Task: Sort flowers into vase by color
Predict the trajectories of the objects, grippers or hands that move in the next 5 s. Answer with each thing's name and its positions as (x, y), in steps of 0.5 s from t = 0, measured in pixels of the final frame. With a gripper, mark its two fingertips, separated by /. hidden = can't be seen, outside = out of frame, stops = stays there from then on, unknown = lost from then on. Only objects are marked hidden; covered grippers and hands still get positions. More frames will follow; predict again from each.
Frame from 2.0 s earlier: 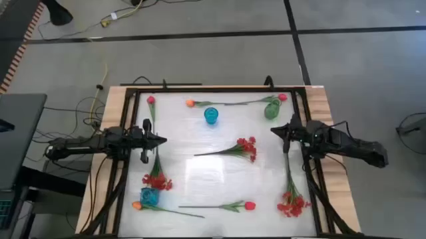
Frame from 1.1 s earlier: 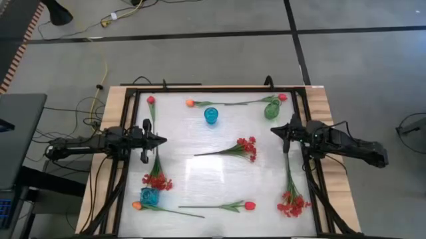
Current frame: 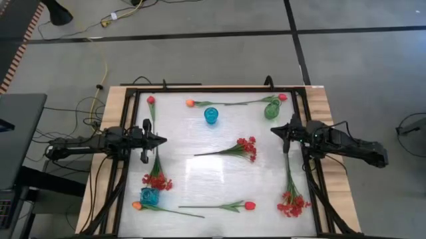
robot's left gripper: (167, 141)/(167, 141) (167, 140)/(167, 140) (165, 127)/(165, 127) (166, 126)/(166, 126) (186, 129)/(186, 129) (195, 127)/(195, 128) (195, 123)/(196, 129) stops
robot's right gripper: (271, 130)/(271, 129) (271, 130)/(271, 129) (271, 121)/(272, 121) (273, 115)/(273, 115) (264, 134)/(264, 133) (268, 152)/(268, 150) (276, 154)/(278, 153) (281, 159)/(288, 156) stops

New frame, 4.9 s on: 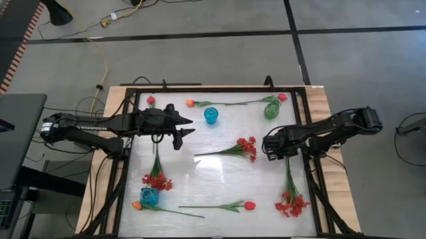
orange tulip: (286, 157) (276, 155) (278, 156) (278, 157) (277, 157) (257, 144) (279, 93) (285, 80) (286, 83) (285, 85) (277, 87)
robot's right gripper: (281, 157)/(287, 156) (267, 153)/(271, 152) (280, 156)/(284, 155) (277, 161)/(284, 159) (277, 161)/(278, 160) (257, 146)/(257, 146) (273, 91)/(273, 91) (285, 78)/(286, 78) (283, 81)/(283, 81) (282, 83)/(283, 83) (275, 87)/(277, 87)

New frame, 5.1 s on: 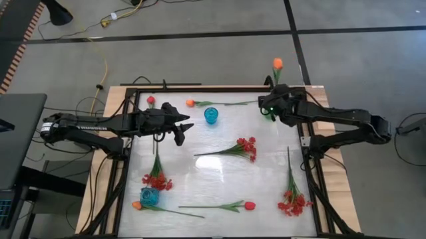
orange tulip: (164, 210) (164, 210) (164, 210) (164, 210) (164, 210) (164, 210) (164, 210) (164, 210) (164, 211) (166, 218) (170, 216)
robot's left gripper: (190, 117)/(194, 124) (190, 117)/(193, 124) (188, 113)/(192, 119) (188, 131)/(189, 137) (182, 170)/(179, 178) (179, 203)/(177, 212) (177, 209)/(175, 217) (172, 205)/(171, 214) (173, 210)/(172, 214) (174, 218)/(174, 218) (182, 223)/(182, 223)
robot's right gripper: (274, 89)/(276, 89) (274, 98)/(281, 95) (270, 117)/(278, 111) (257, 151)/(260, 142) (236, 177)/(238, 166) (241, 196)/(239, 184) (241, 197)/(240, 185) (241, 197)/(240, 185) (241, 197)/(240, 185) (241, 197)/(240, 185) (244, 201)/(241, 189)

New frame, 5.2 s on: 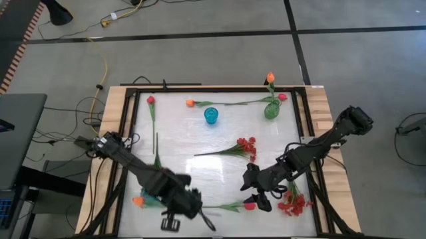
orange tulip: (172, 206) (192, 170) (199, 155) (206, 149) (205, 150) (204, 150) (204, 134) (214, 99) (240, 73) (271, 67) (261, 79)
robot's left gripper: (182, 207)/(182, 207) (197, 169)/(197, 169) (206, 157)/(206, 157) (214, 153)/(214, 153) (214, 153)/(214, 153) (215, 153)/(215, 153) (218, 146)/(214, 153) (192, 129)/(189, 138) (190, 134)/(188, 140) (199, 110)/(199, 113) (217, 110)/(217, 114)
robot's right gripper: (243, 203)/(241, 190) (226, 178)/(228, 169) (221, 166)/(224, 157) (221, 165)/(224, 157) (222, 163)/(224, 158) (223, 161)/(223, 161) (221, 152)/(222, 151) (226, 110)/(226, 110) (251, 87)/(251, 87) (275, 79)/(275, 78) (256, 103)/(256, 102)

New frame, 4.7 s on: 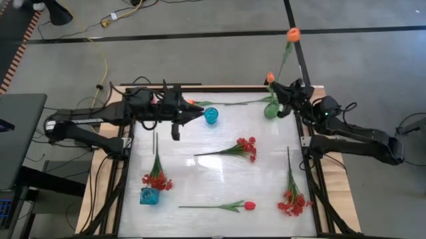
orange tulip: (284, 65) (246, 89) (217, 107) (216, 103) (216, 103) (214, 103) (214, 103) (215, 104) (218, 107) (224, 101) (230, 92)
robot's left gripper: (205, 111)/(205, 113) (219, 112)/(219, 118) (223, 110)/(221, 121) (222, 110)/(221, 120) (222, 107)/(222, 117) (222, 109)/(222, 115) (224, 111)/(224, 112) (224, 114)/(224, 114) (224, 117)/(224, 117) (224, 116)/(224, 116) (222, 113)/(223, 118)
robot's right gripper: (271, 84)/(271, 84) (244, 114)/(244, 114) (221, 122)/(221, 121) (221, 120)/(221, 119) (221, 120)/(221, 119) (221, 119)/(221, 119) (220, 120)/(220, 119) (220, 120)/(220, 117) (218, 126)/(218, 115) (218, 121)/(218, 117) (221, 115)/(221, 115)

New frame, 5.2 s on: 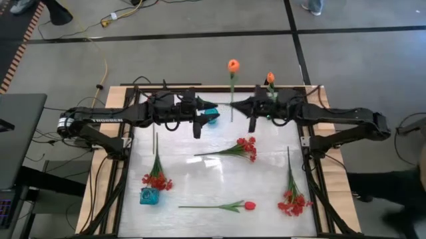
orange tulip: (232, 88) (263, 81) (285, 77) (292, 77) (289, 80) (281, 83) (279, 86) (277, 89) stops
robot's left gripper: (217, 105)/(219, 113) (210, 99)/(213, 107) (209, 95)/(212, 103) (209, 96)/(212, 104) (209, 96)/(212, 104) (209, 96)/(212, 104) (208, 97)/(212, 105) (204, 107)/(207, 115) (193, 102)/(196, 109) (200, 94)/(203, 101) (203, 89)/(205, 96)
robot's right gripper: (231, 104)/(231, 104) (265, 93)/(265, 93) (281, 90)/(281, 90) (285, 88)/(285, 88) (283, 88)/(284, 88) (277, 90)/(279, 89) (274, 93)/(279, 91) (275, 101)/(281, 97) (267, 121)/(271, 116) (260, 134)/(263, 128) (253, 143)/(256, 137)

